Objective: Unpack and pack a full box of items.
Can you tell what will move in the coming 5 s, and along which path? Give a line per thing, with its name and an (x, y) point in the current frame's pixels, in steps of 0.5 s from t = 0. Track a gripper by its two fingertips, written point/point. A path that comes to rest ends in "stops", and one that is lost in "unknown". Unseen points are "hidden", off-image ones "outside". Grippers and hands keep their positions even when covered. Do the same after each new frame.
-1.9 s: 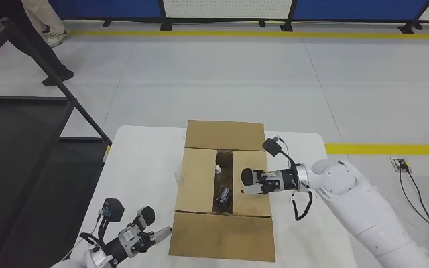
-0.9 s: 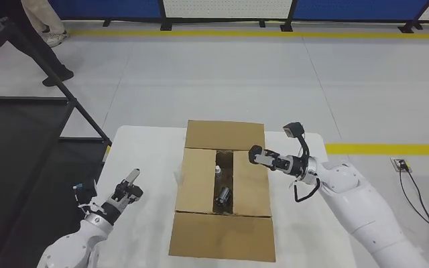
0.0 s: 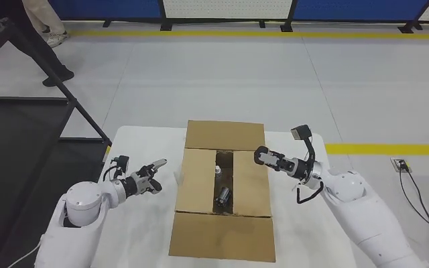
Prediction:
strip of clear tape: (179, 178) (179, 178) (179, 178) (178, 176) (175, 176) (170, 171) (164, 169) (162, 171) (157, 174) (142, 176) (123, 176)
robot's left gripper: (158, 186)/(165, 158) (165, 178)/(168, 153) (175, 174)/(177, 160) (173, 165)/(173, 165) (167, 164)/(167, 164) (163, 170)/(163, 170) (155, 178)/(155, 172) (149, 193)/(150, 168) (147, 186)/(140, 162) (133, 172)/(114, 153) (111, 176)/(84, 161)
robot's right gripper: (261, 156)/(256, 153) (263, 156)/(259, 154) (267, 161)/(263, 158) (266, 159)/(262, 156) (265, 156)/(261, 153) (266, 155)/(262, 153) (266, 153)/(261, 152) (265, 151)/(260, 151) (260, 151)/(255, 150) (253, 141)/(251, 144) (259, 126)/(270, 139)

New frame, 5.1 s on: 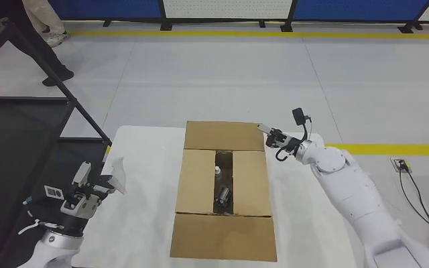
cardboard box: (223, 192) (221, 200) (221, 206) stops
strip of clear tape: (119, 176) (123, 181) (123, 177) (113, 173) (112, 173) (124, 175) (131, 174) (131, 170) (132, 167) (137, 166) (139, 165)
robot's left gripper: (111, 178)/(84, 163) (116, 183)/(92, 168) (118, 177)/(97, 162) (95, 171)/(66, 158) (106, 175)/(81, 161) (118, 178)/(101, 162) (124, 177)/(112, 160) (125, 176)/(113, 159) (126, 170)/(114, 152) (130, 170)/(120, 153) (132, 167)/(122, 149)
robot's right gripper: (258, 125)/(269, 139) (255, 123)/(256, 135) (251, 134)/(249, 142) (244, 164)/(245, 168) (233, 167)/(240, 172) (225, 164)/(235, 170) (223, 154)/(235, 162) (231, 165)/(234, 168) (251, 193)/(248, 188) (264, 207)/(261, 202) (287, 238)/(288, 234)

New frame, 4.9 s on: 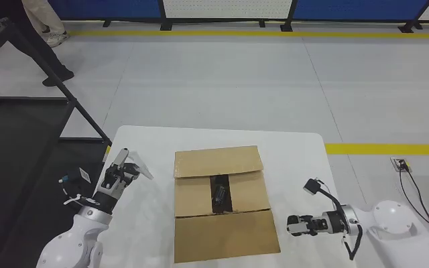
cardboard box: (223, 204) (222, 202) (219, 190) (219, 187) stops
strip of clear tape: (140, 165) (136, 167) (127, 171) (133, 171) (142, 171) (152, 169) (165, 163) (179, 163) (187, 162) (192, 161) (192, 163)
robot's left gripper: (133, 167)/(124, 149) (129, 169)/(118, 152) (122, 173)/(109, 157) (115, 179)/(100, 163) (123, 177)/(110, 161) (145, 171)/(138, 157) (161, 166)/(163, 154) (176, 167)/(186, 157) (185, 168)/(199, 160) (191, 167)/(207, 160) (190, 166)/(205, 159)
robot's right gripper: (289, 229)/(289, 226) (267, 244)/(270, 237) (263, 218)/(255, 211) (244, 171)/(244, 174) (238, 166)/(243, 174) (237, 169)/(242, 175) (232, 178)/(235, 169) (230, 197)/(230, 170) (226, 207)/(226, 173) (221, 193)/(223, 179) (226, 190)/(228, 176)

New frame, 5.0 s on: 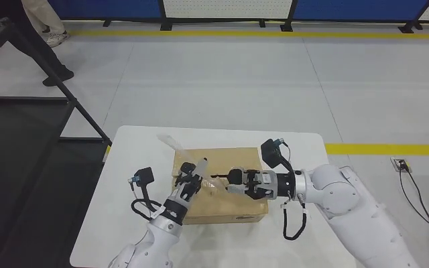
strip of clear tape: (192, 163) (196, 165) (197, 161) (200, 163) (202, 162) (202, 160) (202, 162) (197, 173) (195, 183) (197, 189) (210, 185)
robot's left gripper: (190, 166)/(205, 159) (194, 167)/(209, 161) (196, 167)/(211, 161) (193, 167)/(208, 160) (178, 168)/(189, 159) (132, 183)/(130, 168) (126, 191)/(123, 170) (137, 191)/(129, 163) (141, 192)/(130, 163) (149, 201)/(141, 172) (148, 198)/(134, 181)
robot's right gripper: (226, 190)/(228, 176) (233, 206)/(233, 173) (223, 196)/(224, 183) (230, 181)/(230, 180) (237, 171)/(237, 171) (238, 168)/(238, 168) (235, 171)/(235, 171) (224, 184)/(224, 184) (224, 199)/(224, 199) (231, 186)/(231, 186) (242, 165)/(242, 165)

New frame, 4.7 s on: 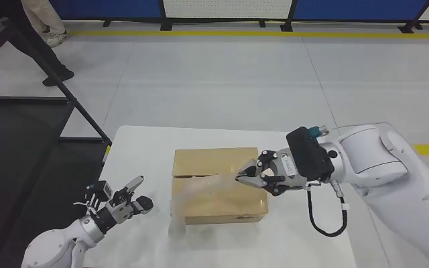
strip of clear tape: (198, 191) (217, 182) (218, 167) (216, 148) (216, 136) (223, 136) (224, 150) (222, 169) (219, 170) (221, 172) (224, 174)
robot's left gripper: (150, 202)/(140, 176) (147, 198)/(133, 182) (163, 196)/(151, 183) (186, 190)/(177, 182) (208, 184)/(203, 177) (205, 179)/(205, 179) (187, 179)/(187, 179) (171, 184)/(171, 184) (163, 185)/(163, 185) (165, 186)/(165, 186) (166, 183)/(166, 183)
robot's right gripper: (235, 180)/(235, 179) (242, 165)/(242, 165) (233, 154)/(233, 153) (229, 126)/(229, 126) (229, 118)/(229, 118) (238, 107)/(238, 107) (252, 110)/(251, 107) (267, 146)/(257, 120) (269, 138)/(271, 122) (271, 136)/(281, 133) (277, 141)/(292, 145)

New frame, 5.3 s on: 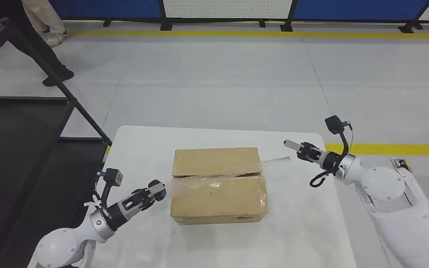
strip of clear tape: (225, 176) (222, 177) (221, 178) (221, 178) (221, 177) (218, 178) (215, 179) stops
robot's left gripper: (165, 184)/(164, 184) (165, 185)/(164, 185) (166, 185)/(166, 185) (167, 185)/(167, 185) (169, 184)/(169, 184) (163, 179)/(163, 179) (158, 174)/(158, 174) (157, 170)/(157, 170) (157, 172)/(157, 172) (157, 175)/(158, 168) (152, 178)/(155, 164)
robot's right gripper: (284, 142)/(301, 149) (287, 139)/(306, 138) (274, 157)/(292, 161) (266, 153)/(278, 164) (268, 154)/(269, 155) (268, 149)/(269, 149) (266, 158)/(266, 158) (265, 162)/(266, 162) stops

